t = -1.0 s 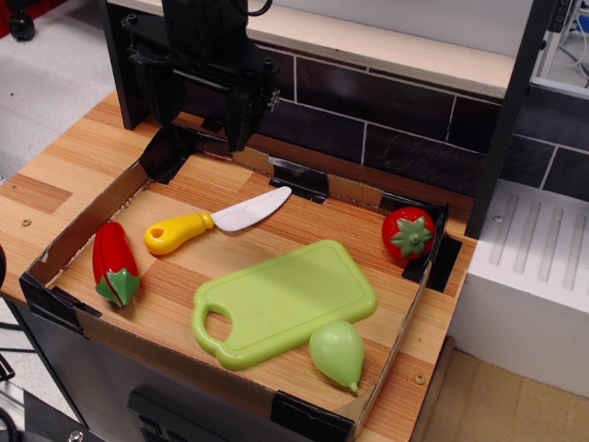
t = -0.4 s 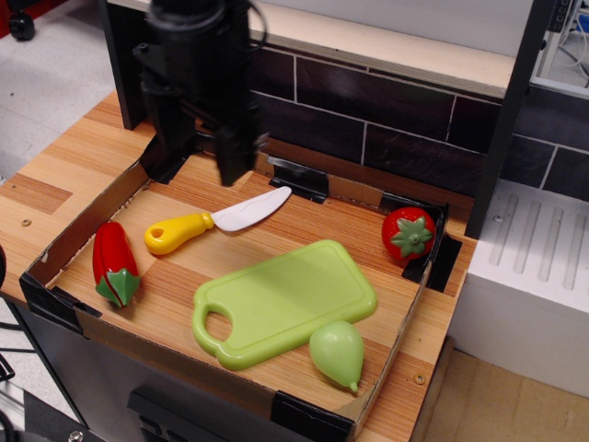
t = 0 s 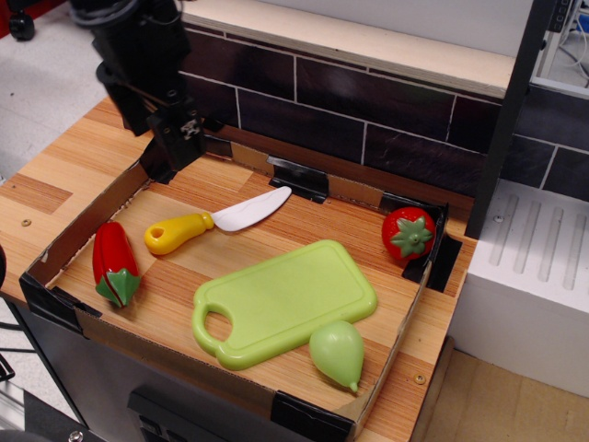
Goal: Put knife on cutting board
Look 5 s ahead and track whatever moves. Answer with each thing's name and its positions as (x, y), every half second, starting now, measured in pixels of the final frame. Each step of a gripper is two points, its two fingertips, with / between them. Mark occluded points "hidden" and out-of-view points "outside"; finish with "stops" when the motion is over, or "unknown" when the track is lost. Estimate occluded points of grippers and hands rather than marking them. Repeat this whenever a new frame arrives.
toy knife with yellow handle and white blade: (216, 221) (216, 221) (216, 221) (216, 220) (212, 216) (222, 180) (225, 193) (241, 254) (268, 279) stops
black robot gripper: (138, 134)/(181, 168) (135, 161)/(178, 193) (152, 214)/(194, 249) (162, 224)/(192, 252) (166, 224)/(188, 247) (178, 174)/(200, 195) (177, 187)/(198, 207) (192, 253)/(213, 273) (224, 292)/(245, 314) (197, 269)/(238, 309) (168, 175)/(230, 204)

